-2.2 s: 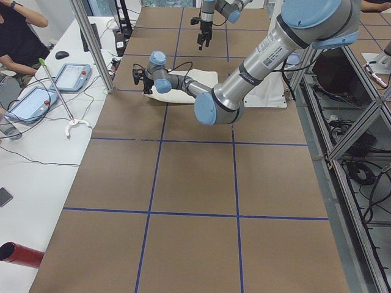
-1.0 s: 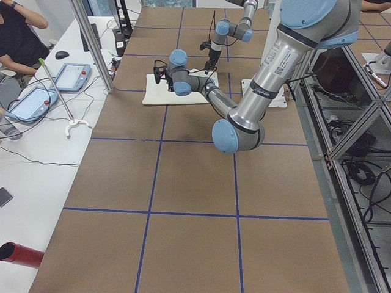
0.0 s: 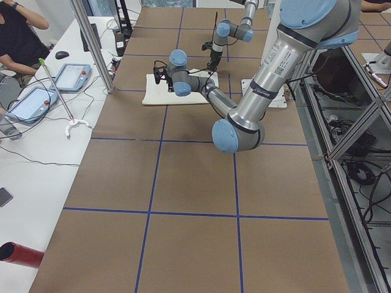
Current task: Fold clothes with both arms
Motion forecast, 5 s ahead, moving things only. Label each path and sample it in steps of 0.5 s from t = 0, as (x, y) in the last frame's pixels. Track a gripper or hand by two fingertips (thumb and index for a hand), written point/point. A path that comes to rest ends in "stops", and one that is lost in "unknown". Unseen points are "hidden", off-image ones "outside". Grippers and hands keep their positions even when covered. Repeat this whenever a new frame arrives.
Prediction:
hand on the left: (37, 71)/(42, 74) (37, 71)/(42, 74) (37, 71)/(42, 74) (37, 71)/(42, 74) (35, 69)/(40, 73) (23, 60)/(28, 65) (11, 52)/(16, 56) (10, 51)/(16, 56) (10, 50)/(16, 55) (10, 49)/(17, 54) (10, 47)/(17, 52)
hand on the right: outside outside outside outside outside outside (7, 56)/(9, 63) (6, 55)/(7, 61) (5, 53)/(5, 60) (3, 51)/(4, 57) (1, 49)/(2, 55)
robot's left gripper: (169, 91)/(168, 84) (169, 91)/(168, 83) (170, 89)/(169, 82) (181, 87)/(179, 79) (182, 88)/(180, 81) (182, 88)/(180, 81) (182, 88)/(180, 81) (182, 88)/(180, 81) (183, 88)/(180, 81) (184, 87)/(182, 80) (202, 95)/(198, 88)

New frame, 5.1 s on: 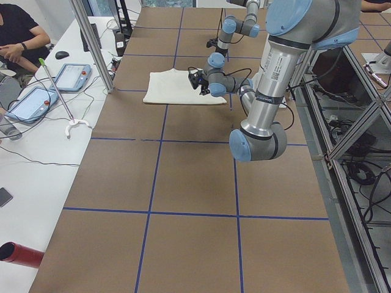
cream cloth garment: (184, 87) (184, 87) (184, 87) (184, 87) (183, 87) (180, 88) (177, 88) (174, 89) (171, 89) (169, 88) (168, 87)
hand on the left: (10, 47)/(17, 52) (23, 58)/(29, 63) (35, 68)/(40, 73) (35, 68)/(40, 73) (34, 68)/(39, 72) (25, 62)/(30, 67) (16, 57)/(22, 62) (9, 53)/(15, 57) stops
robot's left gripper: (205, 96)/(201, 89) (218, 100)/(214, 93) (222, 105)/(218, 98) (223, 104)/(221, 99) (224, 94)/(224, 94) (225, 81)/(224, 81) (197, 76)/(196, 75) (177, 82)/(176, 82) (167, 93)/(167, 92) (155, 98)/(155, 96) (159, 98)/(159, 96)
robot's right gripper: (215, 71)/(215, 71) (215, 71)/(215, 71) (215, 71)/(215, 71) (215, 71)/(215, 71) (215, 70)/(216, 69) (215, 62)/(215, 62) (193, 59)/(193, 59) (174, 62)/(174, 62) (167, 70)/(167, 70) (163, 74)/(163, 73) (161, 73)/(162, 73)

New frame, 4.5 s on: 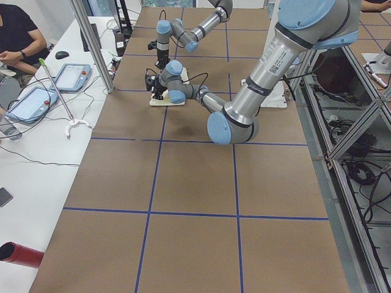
robot's left gripper: (155, 98)/(154, 96) (159, 98)/(159, 97) (174, 99)/(174, 99) (178, 96)/(178, 96) (185, 98)/(185, 98) (190, 98)/(190, 98) (195, 96)/(195, 96) (191, 92)/(191, 91) (180, 87)/(180, 87) (177, 92)/(177, 92) (177, 95)/(177, 95)
robot's right gripper: (163, 74)/(163, 73) (161, 73)/(162, 73) (161, 73)/(161, 72) (161, 73)/(161, 72) (161, 72)/(161, 72) (161, 72)/(162, 72) (161, 72)/(162, 71) (157, 68)/(159, 66) (152, 59)/(160, 55) (154, 57)/(162, 53) (154, 57)/(162, 53)

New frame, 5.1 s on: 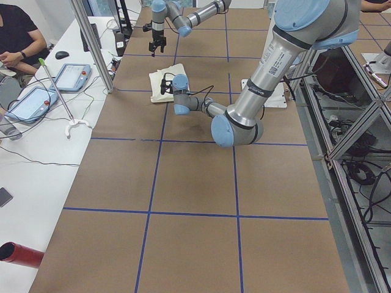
robot's left gripper: (177, 95)/(177, 95) (178, 98)/(178, 98) (173, 102)/(173, 102) (157, 128)/(157, 128) (141, 161)/(141, 161) (140, 183)/(148, 171) (160, 199)/(167, 179) (161, 213)/(168, 192) (163, 206)/(169, 185) stops
robot's right gripper: (154, 57)/(162, 53) (155, 57)/(163, 53) (158, 48)/(165, 44) (171, 33)/(176, 29) (178, 20)/(181, 15) (186, 12)/(187, 7) (191, 9)/(191, 5) (190, 11)/(190, 6) (190, 11)/(191, 6) (191, 12)/(191, 7) (193, 12)/(194, 7)

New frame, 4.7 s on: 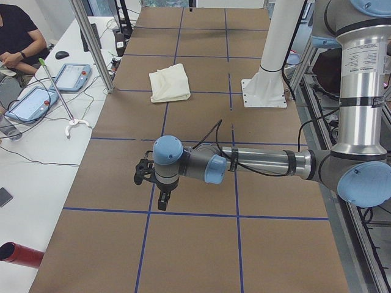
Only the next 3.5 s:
hand on the left: (9, 54)/(15, 58) (9, 54)/(15, 58) (9, 54)/(15, 58) (14, 57)/(20, 61) (24, 63)/(29, 67) (33, 68)/(38, 73) stops
hand on the right: (4, 54)/(2, 62) (4, 55)/(3, 62) (4, 55)/(3, 62) (4, 54)/(3, 60) (3, 51)/(2, 57) (1, 49)/(1, 54) (1, 32)/(0, 37) (1, 12)/(0, 17)
robot's left gripper: (164, 206)/(170, 185) (164, 210)/(170, 189) (176, 224)/(181, 202) (181, 218)/(185, 196) (180, 213)/(185, 192) (182, 214)/(186, 192) (185, 209)/(188, 188) (187, 208)/(192, 187)

